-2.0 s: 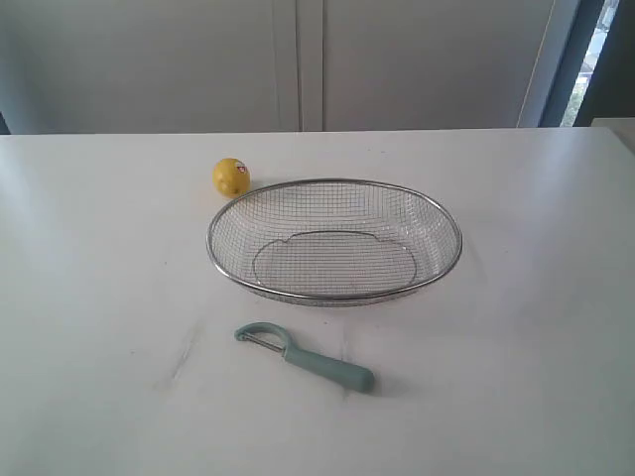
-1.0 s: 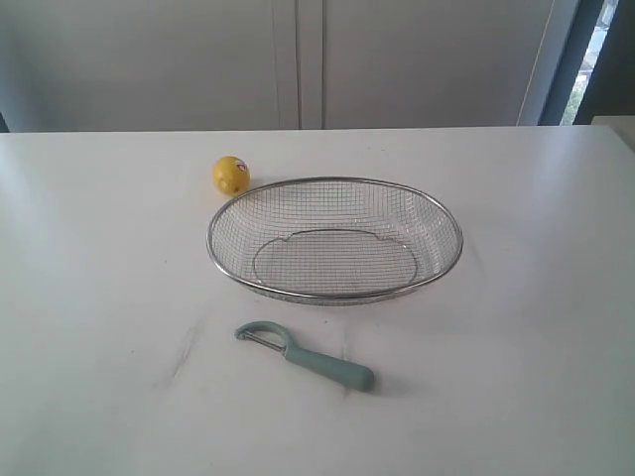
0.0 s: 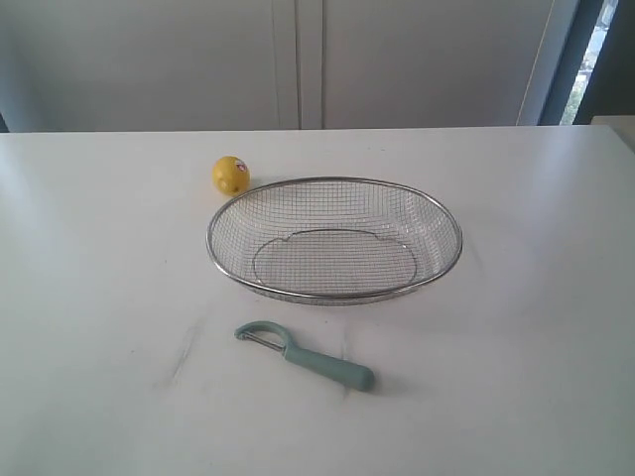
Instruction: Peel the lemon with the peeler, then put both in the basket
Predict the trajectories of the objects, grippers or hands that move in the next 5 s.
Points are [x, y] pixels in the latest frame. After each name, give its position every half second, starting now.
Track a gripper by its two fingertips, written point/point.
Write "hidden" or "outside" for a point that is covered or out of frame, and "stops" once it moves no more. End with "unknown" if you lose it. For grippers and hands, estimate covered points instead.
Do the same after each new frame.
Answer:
robot's right gripper: outside outside outside outside outside outside outside [593, 281]/[593, 281] [577, 259]/[577, 259] [570, 274]/[571, 274] [414, 257]/[414, 257]

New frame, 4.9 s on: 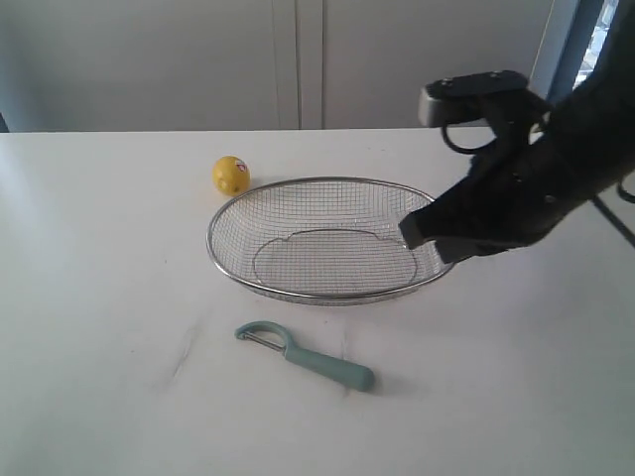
robot's right gripper: [443, 256]/[443, 256] [330, 320]/[330, 320] [319, 337]/[320, 336] [305, 364]/[328, 303] [305, 364]/[328, 302] [304, 385]/[328, 325] [308, 405]/[331, 346] [298, 389]/[322, 331] [314, 399]/[332, 346] [321, 410]/[338, 357] [332, 401]/[340, 378]

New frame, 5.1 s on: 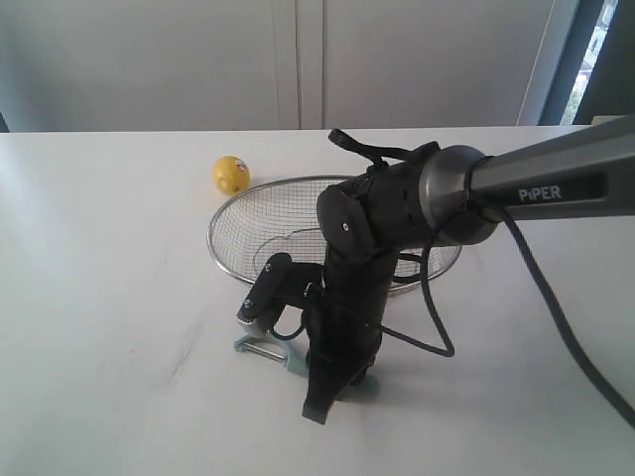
teal peeler: [307, 367] [304, 344] [325, 298] [441, 276] [492, 262] [493, 253] stops
robot's right gripper: [333, 402]/[341, 379] [313, 384]/[328, 363] [330, 314]/[348, 293] [475, 307]/[495, 286] [519, 343]/[541, 322] [508, 314]/[532, 294] stops

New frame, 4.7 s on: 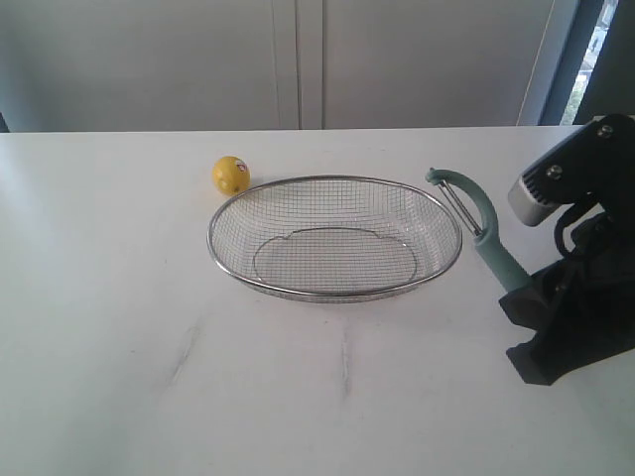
robot's left gripper: outside outside outside outside [32, 152]/[36, 153] [210, 144]/[213, 145] [208, 135]/[260, 138] [209, 149]/[263, 149] [206, 168]/[259, 169] [207, 169]/[260, 170] [207, 174]/[260, 173]

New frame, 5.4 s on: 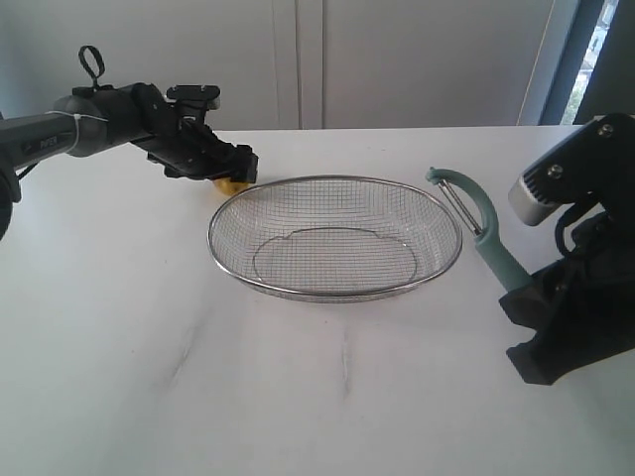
teal peeler: [493, 253] [493, 253] [493, 253] [493, 253] [493, 253] [493, 253] [492, 240] [479, 176] [433, 232] [376, 322] [344, 342]
yellow lemon with sticker: [231, 176] [229, 176] [196, 168] [155, 183] [138, 202] [163, 235] [172, 246] [209, 238] [248, 252] [259, 269] [260, 273]
robot's left gripper: [210, 178]/[261, 175] [216, 178]/[257, 174] [180, 161]/[223, 163] [139, 164]/[184, 174] [131, 189]/[172, 204] [165, 228]/[189, 289] [179, 222]/[199, 302] [191, 179]/[222, 250] [268, 219]/[276, 311] [272, 229]/[277, 323] [272, 229]/[277, 324]
robot's right gripper: [508, 313]/[532, 293] [508, 313]/[532, 293] [508, 313]/[532, 293] [508, 313]/[532, 293] [508, 313]/[532, 293] [508, 313]/[532, 293] [508, 313]/[532, 293] [481, 191]/[510, 175] [426, 254]/[451, 244] [368, 382]/[395, 375] [320, 391]/[348, 385]

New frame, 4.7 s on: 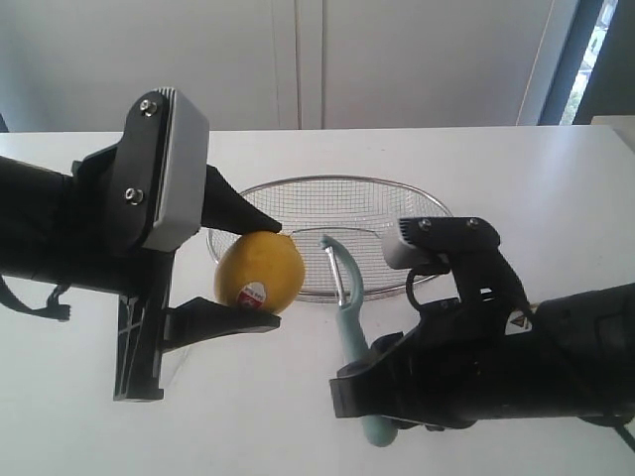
teal peeler: [356, 340] [336, 343] [317, 345] [317, 343] [316, 342] [311, 348] [304, 351] [312, 316] [318, 284] [359, 286] [377, 326]
yellow lemon with sticker: [260, 274] [259, 272] [259, 270] [256, 257] [256, 246] [260, 249] [262, 257] [262, 254] [262, 249] stops
robot's left gripper: [272, 229]/[277, 324] [272, 229]/[277, 324] [271, 227]/[277, 321] [266, 214]/[275, 306] [263, 198]/[279, 286] [270, 215]/[283, 301] [270, 216]/[283, 301] [270, 213]/[284, 298] [268, 208]/[284, 292] stops
robot's right gripper: [342, 387]/[369, 381] [310, 394]/[338, 388] [296, 391]/[325, 387] [295, 388]/[324, 385] [292, 383]/[321, 382] [291, 387]/[320, 388] [276, 399]/[306, 400] [281, 359]/[311, 361] [287, 334]/[317, 336] [323, 297]/[351, 289] [365, 403]/[393, 402]

